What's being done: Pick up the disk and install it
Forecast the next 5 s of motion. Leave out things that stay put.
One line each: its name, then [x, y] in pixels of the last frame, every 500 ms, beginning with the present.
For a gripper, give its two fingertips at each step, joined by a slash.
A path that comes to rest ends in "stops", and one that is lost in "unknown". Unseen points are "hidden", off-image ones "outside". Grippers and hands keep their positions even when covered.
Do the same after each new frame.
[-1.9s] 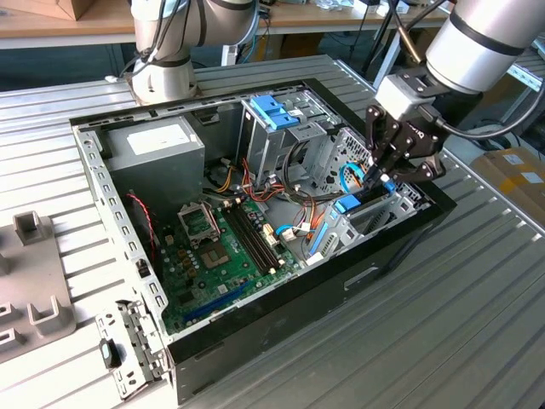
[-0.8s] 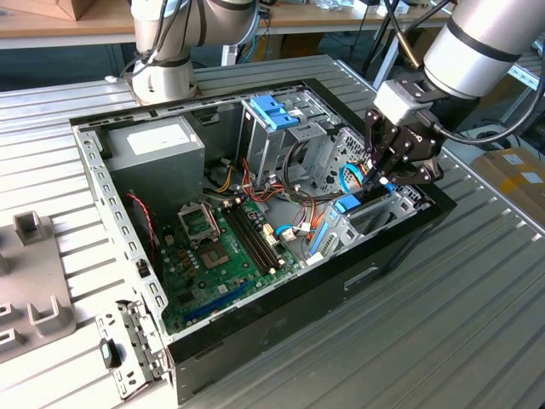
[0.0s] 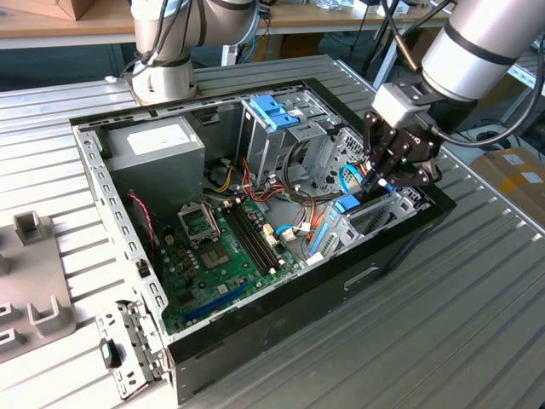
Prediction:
gripper: [371, 186]/[374, 189] [370, 187]/[373, 190] [369, 188]/[372, 191] [369, 189]/[372, 192] [368, 188]/[372, 193] [366, 186]/[374, 195] [368, 183]/[376, 192] [372, 176]/[380, 186] [375, 176]/[380, 182] [381, 177]/[381, 177] [384, 176]/[384, 176]

